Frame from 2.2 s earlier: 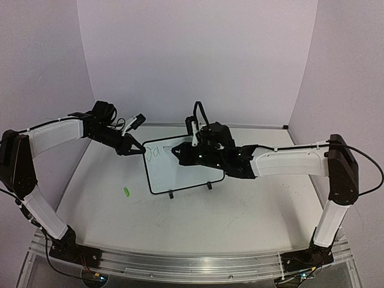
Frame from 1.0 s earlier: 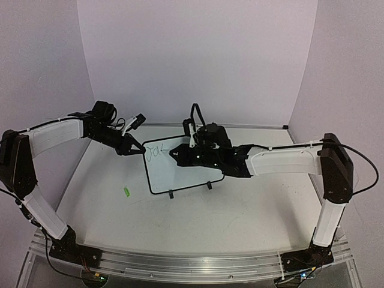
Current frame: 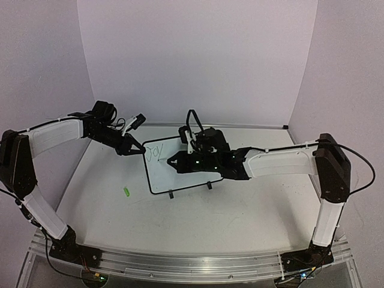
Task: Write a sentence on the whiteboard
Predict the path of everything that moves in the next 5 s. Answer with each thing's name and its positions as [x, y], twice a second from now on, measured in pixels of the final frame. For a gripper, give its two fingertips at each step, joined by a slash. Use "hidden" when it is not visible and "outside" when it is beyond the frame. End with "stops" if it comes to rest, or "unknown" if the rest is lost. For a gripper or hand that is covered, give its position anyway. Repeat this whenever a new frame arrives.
white marker with green tip: [166, 160] [176, 148] [182, 146] [180, 148] [180, 149] [181, 151] [180, 149] [179, 146] stops
right gripper: [167, 162]/[168, 160] [178, 150]/[179, 147] [184, 148]/[184, 145] [182, 149]/[182, 146] [182, 151]/[182, 148] [182, 153]/[183, 151] [182, 151]/[182, 149] [181, 148]/[181, 145] stops

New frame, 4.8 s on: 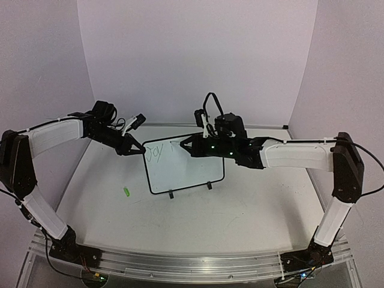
white marker with green tip: [178, 143] [181, 145] [179, 147] [182, 154] [182, 155] [180, 149] [184, 143] [185, 147] [187, 152] [188, 151] [201, 146]
right gripper: [180, 145]/[181, 142] [182, 146]/[183, 143] [181, 149]/[182, 146] [183, 157]/[184, 154] [184, 157]/[184, 155] [182, 151]/[183, 149] [185, 145]/[186, 142] [186, 149]/[187, 146] [188, 154]/[189, 152] [190, 153]/[191, 150] [202, 148]/[203, 145]

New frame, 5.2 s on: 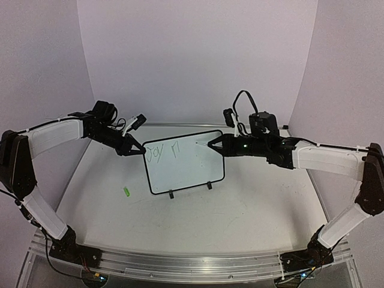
white marker with green tip: [206, 144] [202, 143] [199, 141] [195, 143] [199, 146] [198, 150] [196, 154] [199, 147] [203, 143] [202, 146] [203, 149]
right gripper: [208, 145]/[208, 143] [203, 146]/[203, 143] [200, 144]/[201, 141] [196, 145]/[197, 142] [200, 148]/[200, 146] [199, 152]/[200, 149] [197, 156]/[197, 153] [200, 149]/[200, 146] [204, 146]/[205, 143] [203, 149]/[204, 145] [204, 152]/[205, 149]

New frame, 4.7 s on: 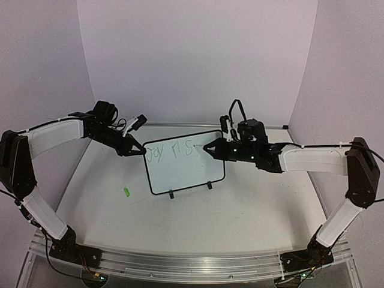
white marker with green tip: [202, 146] [203, 151] [203, 144] [202, 140] [201, 142] [201, 142] [206, 140] [210, 142] [209, 147] [206, 146] [205, 147]
right gripper: [203, 149]/[204, 146] [204, 153]/[205, 150] [204, 147]/[205, 144] [203, 143]/[204, 140] [202, 145]/[203, 142] [202, 145]/[203, 142] [207, 142]/[208, 139] [211, 144]/[212, 141] [211, 148]/[211, 146] [208, 147]/[208, 145] [207, 149]/[207, 146]

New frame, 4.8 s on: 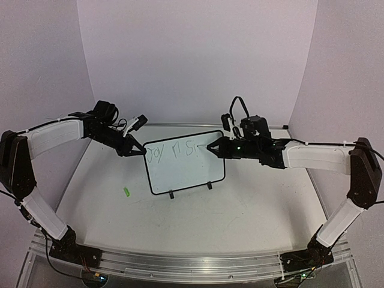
white marker with green tip: [205, 146] [206, 148] [206, 149] [207, 148] [208, 147] [209, 146] [209, 146] [210, 143] [213, 142] stops
right gripper: [206, 148]/[207, 146] [207, 150]/[208, 147] [208, 152]/[208, 149] [208, 151]/[209, 148] [209, 149]/[210, 146] [210, 148]/[210, 145] [210, 148]/[211, 145] [211, 145]/[212, 143] [213, 144]/[214, 142] stops

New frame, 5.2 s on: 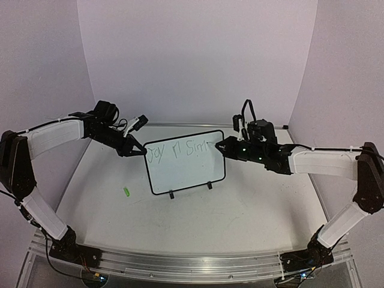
white marker with green tip: [214, 144] [216, 154] [216, 148] [214, 142] [214, 143] [216, 144] [214, 149] [219, 140] [218, 137] [218, 141] [221, 149]
right gripper: [215, 146]/[216, 143] [217, 156]/[218, 153] [217, 151]/[218, 148] [215, 144]/[216, 142] [216, 145]/[216, 142] [218, 147]/[218, 144] [215, 150]/[216, 148] [221, 141]/[222, 139] [219, 140]/[220, 137] [219, 144]/[220, 141] [221, 151]/[222, 148]

